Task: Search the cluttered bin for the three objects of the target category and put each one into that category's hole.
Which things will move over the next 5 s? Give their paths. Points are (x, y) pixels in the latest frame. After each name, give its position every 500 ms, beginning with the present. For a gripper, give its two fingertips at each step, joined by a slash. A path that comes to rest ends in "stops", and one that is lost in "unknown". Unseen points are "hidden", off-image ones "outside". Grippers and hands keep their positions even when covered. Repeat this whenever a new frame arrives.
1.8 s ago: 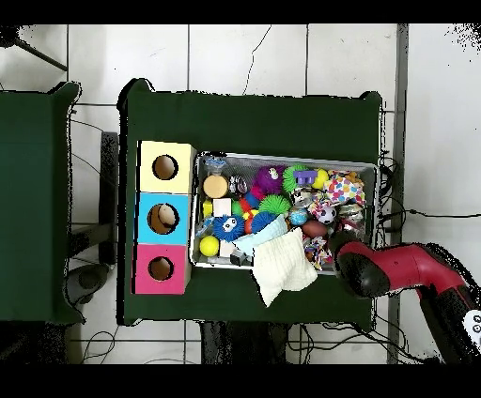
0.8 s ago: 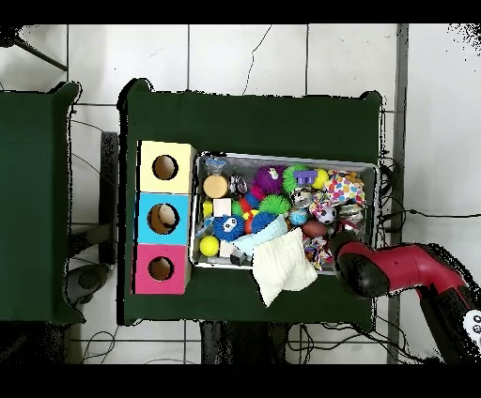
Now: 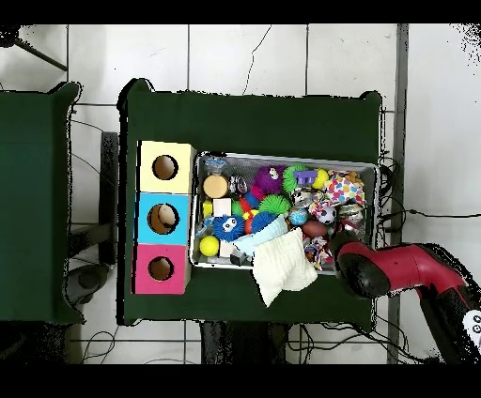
gripper: (329, 230)/(335, 218) (329, 230)/(335, 218) (329, 230)/(335, 218) (329, 230)/(335, 218) (329, 230)/(335, 218) (329, 230)/(335, 218) (329, 230)/(335, 218) (327, 233)/(334, 221) (315, 235)/(326, 228) (315, 235)/(327, 229) (316, 236)/(328, 231)

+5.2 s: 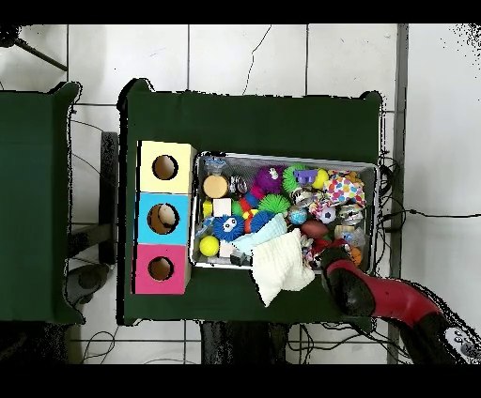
blue item in clear wrapper: (350, 235) (358, 237) (364, 241) (360, 241) stops
gripper: (317, 238)/(330, 233) (327, 252)/(341, 248) (335, 257)/(349, 253) (342, 262)/(356, 258) (344, 264)/(358, 260) (345, 265)/(359, 262) (334, 266)/(348, 263) (306, 267)/(320, 264) (306, 278)/(320, 275) (320, 286)/(334, 285) (324, 287)/(337, 286)

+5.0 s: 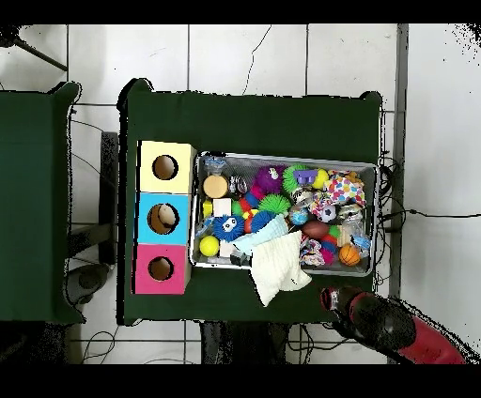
crumpled multicoloured cloth: (311, 252) (311, 252) (310, 250) (309, 245) (311, 240) (316, 238) stops
gripper: (325, 285)/(338, 284) (328, 271)/(342, 270) (320, 255)/(334, 253) (318, 243)/(332, 241) (323, 234)/(337, 233) (337, 218)/(350, 218) (355, 200)/(369, 200) (363, 193)/(378, 193) (365, 191)/(380, 191) (373, 185)/(387, 185) (383, 180)/(398, 181)

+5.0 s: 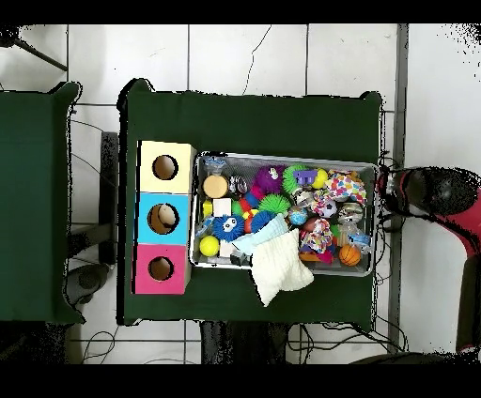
gripper: (382, 180)/(397, 181) (385, 179)/(400, 180) (382, 178)/(397, 179) (373, 172)/(388, 172) (372, 168)/(387, 168) (375, 168)/(391, 168) (370, 168)/(385, 168) (366, 168)/(381, 169) (367, 167)/(381, 169) (366, 168)/(381, 170) (351, 171)/(366, 173)

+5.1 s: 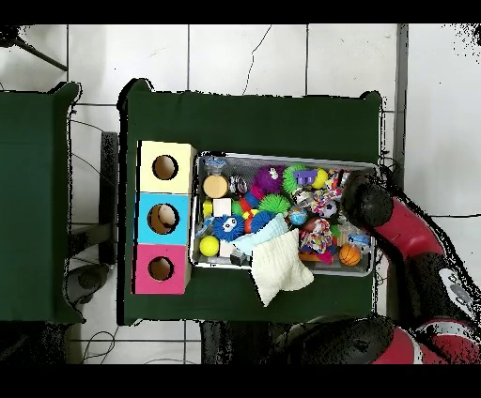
gripper: (349, 172)/(363, 175) (341, 178)/(355, 181) (342, 179)/(356, 182) (342, 179)/(356, 182) (346, 181)/(360, 184) (354, 184)/(368, 188) stops

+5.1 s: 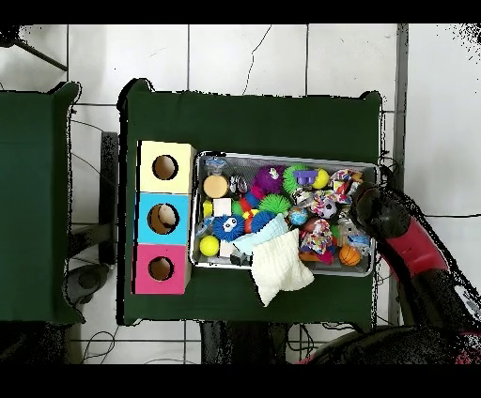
polka-dot cloth: (337, 191) (339, 191) (340, 191) (339, 191) (338, 193) (338, 196) (335, 200) (329, 201) (316, 201) (307, 202) (301, 203)
gripper: (352, 181)/(365, 186) (363, 184)/(363, 184) (363, 184)/(363, 184) (362, 184)/(362, 184) (361, 186)/(361, 186) (362, 192)/(362, 192) (362, 197)/(362, 197) (352, 197)/(352, 197) (327, 197)/(327, 197) (318, 197)/(318, 197) (298, 201)/(298, 201)

